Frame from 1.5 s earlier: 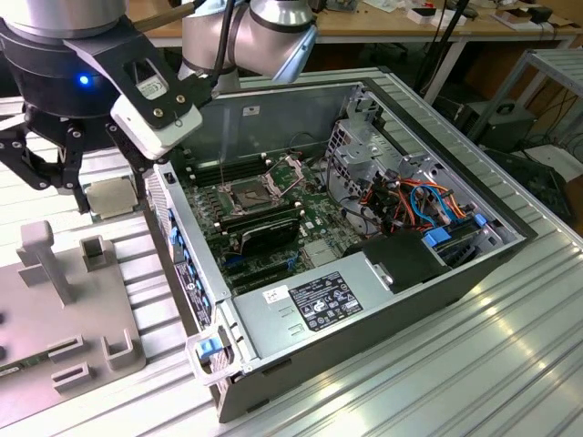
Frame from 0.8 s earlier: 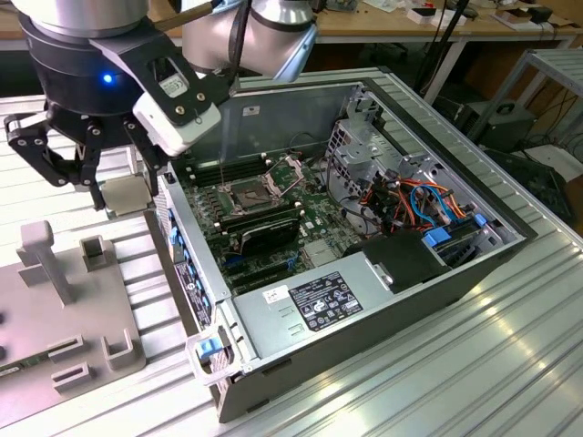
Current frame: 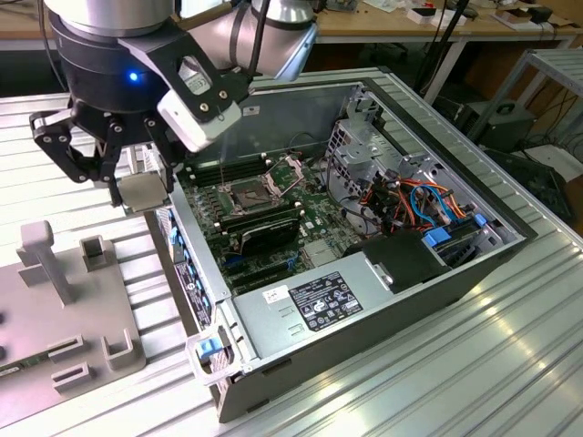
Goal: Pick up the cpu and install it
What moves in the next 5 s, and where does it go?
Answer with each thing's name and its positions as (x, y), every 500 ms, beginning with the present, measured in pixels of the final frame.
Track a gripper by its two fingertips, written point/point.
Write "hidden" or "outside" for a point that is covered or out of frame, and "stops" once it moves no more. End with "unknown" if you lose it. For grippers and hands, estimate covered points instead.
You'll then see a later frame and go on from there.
square silver CPU chip: (142, 192) (151, 190) (160, 188) (169, 186) (179, 184) (190, 182) (201, 180) (212, 177) (223, 175) (232, 173) (241, 172)
gripper: (165, 188)/(121, 200) (173, 187)/(129, 198) (182, 185)/(139, 196) (192, 183)/(150, 194) (201, 181)/(160, 191) (214, 178)/(174, 188) (225, 176)/(186, 186) (233, 174)/(195, 184) (241, 172)/(204, 182) (250, 170)/(213, 180) (257, 169)/(222, 178)

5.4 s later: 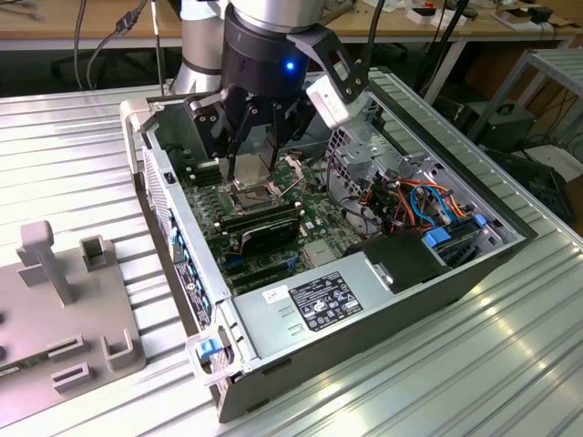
square silver CPU chip: (249, 170) (260, 168) (271, 165) (278, 164) (286, 162) (293, 161) (298, 159) (295, 155) (291, 153) (288, 150) (285, 147)
gripper: (264, 167)/(229, 176) (276, 164)/(242, 173) (288, 162)/(255, 170) (300, 159)/(269, 167) (308, 158)/(277, 166) (309, 157)/(279, 165) (308, 156)/(277, 164) (305, 153)/(274, 161) (301, 150)/(271, 157) (298, 147)/(269, 154) (296, 144)/(266, 151)

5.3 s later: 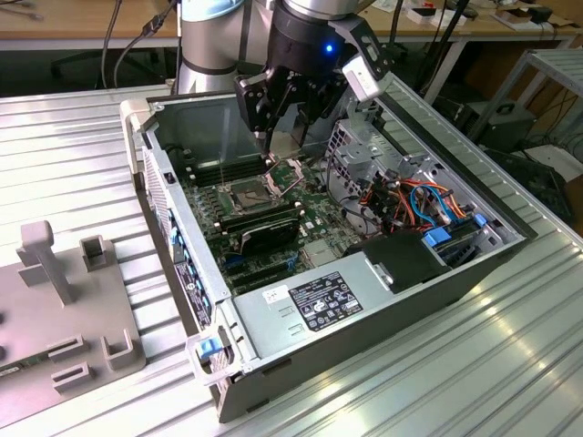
square silver CPU chip: (283, 146) (283, 146) (283, 146) (283, 147) (282, 147) (282, 149) (282, 152) (277, 152) (272, 151) (267, 151) (262, 150)
gripper: (294, 142)/(265, 150) (294, 142)/(265, 149) (294, 143)/(264, 150) (294, 144)/(264, 151) (294, 144)/(264, 151) (293, 145)/(264, 152) (292, 148)/(263, 156) (290, 149)/(261, 156) (285, 149)/(257, 156) (278, 147)/(250, 154) (273, 147)/(246, 153)

